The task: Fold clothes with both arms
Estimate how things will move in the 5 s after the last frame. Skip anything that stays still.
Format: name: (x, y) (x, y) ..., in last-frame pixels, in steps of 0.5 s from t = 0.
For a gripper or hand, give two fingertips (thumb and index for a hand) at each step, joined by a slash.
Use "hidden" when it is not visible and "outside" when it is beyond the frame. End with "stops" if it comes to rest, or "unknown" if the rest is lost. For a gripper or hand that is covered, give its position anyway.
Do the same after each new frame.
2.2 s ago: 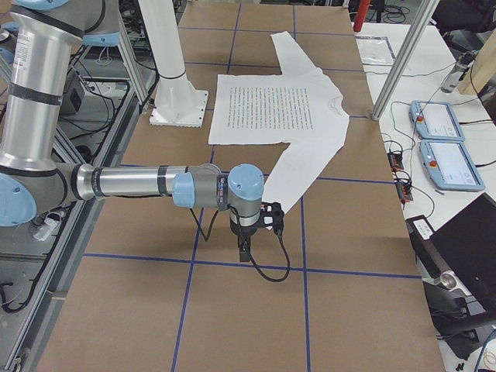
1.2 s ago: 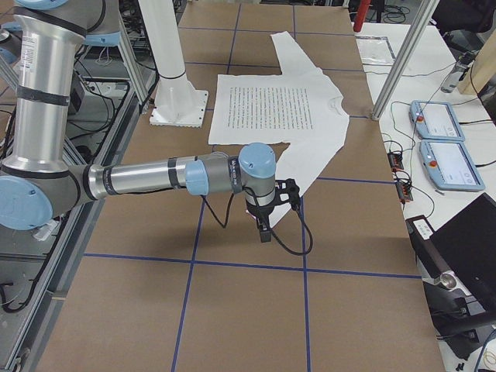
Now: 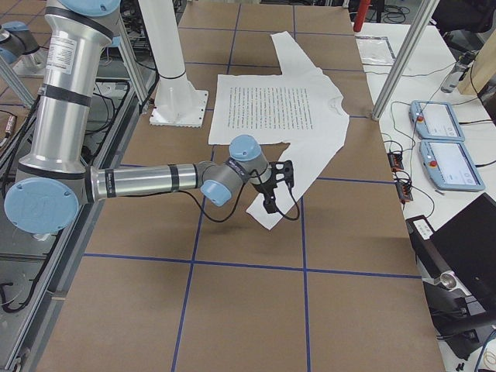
white long-sleeve printed shirt: (287, 120) (287, 120) (287, 120) (287, 120) (287, 120) (287, 120) (286, 116) (285, 111) (284, 108) stops
human hand: outside outside (456, 205)/(439, 194) (463, 203)/(450, 194) (472, 200)/(467, 196) (473, 201)/(467, 197) outside outside outside outside outside
robot's right gripper: (275, 189)/(276, 210) (262, 190)/(259, 208) (257, 197)/(254, 213) (256, 203)/(254, 216) (256, 209)/(255, 210) (264, 197)/(264, 197) (295, 158)/(295, 158) (312, 103)/(312, 103) (323, 67)/(323, 67) (321, 51)/(321, 51) (309, 57)/(309, 57)

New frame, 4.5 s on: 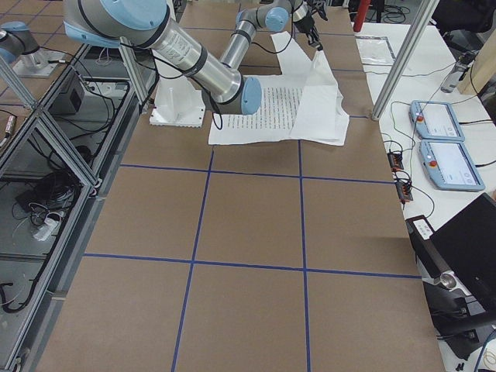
robot's right gripper: (321, 50)/(321, 50) (308, 57)/(308, 57) (305, 53)/(305, 62) (310, 70)/(309, 81) (312, 92)/(310, 104) (307, 99)/(305, 109) (306, 102)/(305, 108) (305, 106)/(305, 106) (307, 90)/(307, 90) (310, 64)/(308, 70) (312, 52)/(308, 65)

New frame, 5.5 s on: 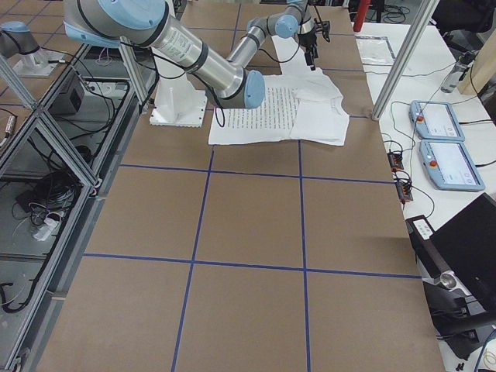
robot's left gripper: outside (290, 2)/(283, 8) (285, 16)/(278, 22) (281, 26)/(273, 33) (277, 32)/(270, 39) (275, 37)/(272, 39) (274, 37)/(274, 38) (285, 36)/(285, 36) (305, 41)/(305, 41) (317, 58)/(317, 58) (311, 77)/(311, 77)
robot's right gripper: (316, 59)/(314, 70) (322, 84)/(325, 97) (321, 123)/(331, 140) (312, 142)/(323, 162) (308, 145)/(319, 164) stops

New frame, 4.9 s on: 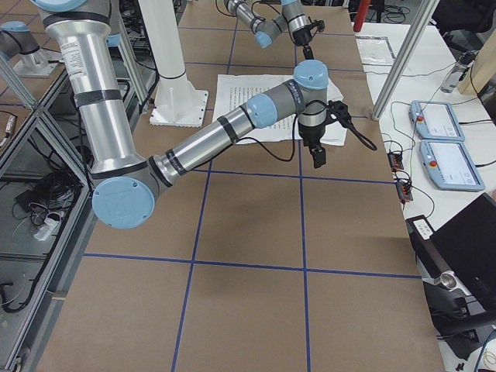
robot's left gripper: (314, 73)/(314, 73) (293, 94)/(293, 94) (281, 106)/(281, 106) (282, 102)/(280, 106) (289, 96)/(287, 102) (282, 75)/(279, 81) (271, 56)/(267, 61) (254, 54)/(251, 59) (236, 64)/(234, 71) (228, 69)/(227, 77) (222, 74)/(221, 78)
robot's right gripper: (307, 146)/(317, 166) (307, 146)/(317, 166) (307, 146)/(317, 166) (309, 142)/(318, 162) (309, 132)/(316, 152) (294, 118)/(297, 135) (266, 104)/(265, 121) (240, 105)/(237, 120) (227, 109)/(223, 124) stops

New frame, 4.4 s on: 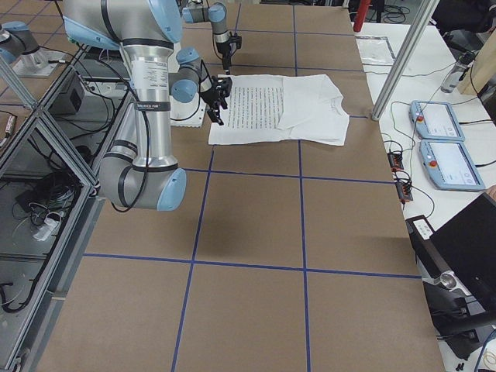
robot's left gripper: (230, 68)/(228, 76) (223, 73)/(222, 78) (221, 74)/(220, 79) (221, 75)/(219, 79) (220, 75)/(219, 79) (220, 77)/(219, 79) (219, 77)/(219, 77) (219, 74)/(219, 74) stops
robot's right gripper: (226, 110)/(223, 125) (226, 110)/(222, 125) (226, 112)/(222, 126) (226, 113)/(222, 127) (226, 112)/(222, 127) (226, 112)/(222, 127) (226, 114)/(223, 128) (224, 124)/(221, 138) (219, 133)/(217, 142) (217, 137)/(215, 145) (215, 138)/(213, 145)

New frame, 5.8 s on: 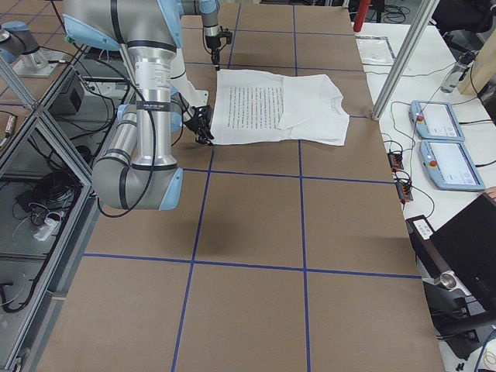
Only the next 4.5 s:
white long-sleeve printed shirt: (279, 109) (279, 109) (278, 107) (278, 104) (277, 101) (285, 104) (289, 107) (293, 109) stops
human hand: (488, 198)/(483, 194) (488, 198)/(483, 194) (488, 197)/(483, 194) (488, 197)/(482, 193) (487, 197)/(482, 193) (479, 199)/(472, 195) outside outside outside outside
robot's left gripper: (218, 72)/(218, 72) (218, 71)/(218, 71) (218, 70)/(218, 70) (211, 51)/(211, 51) (220, 35)/(220, 35) (256, 30)/(256, 30) (287, 33)/(287, 33) (307, 49)/(307, 49) (307, 66)/(307, 66) (300, 74)/(300, 74)
robot's right gripper: (213, 140)/(212, 145) (213, 141)/(212, 144) (214, 139)/(214, 139) (213, 116)/(213, 116) (226, 95)/(225, 96) (259, 92)/(259, 92) (294, 98)/(294, 98) (316, 109)/(316, 109) (320, 122)/(320, 122) (318, 123)/(318, 123)

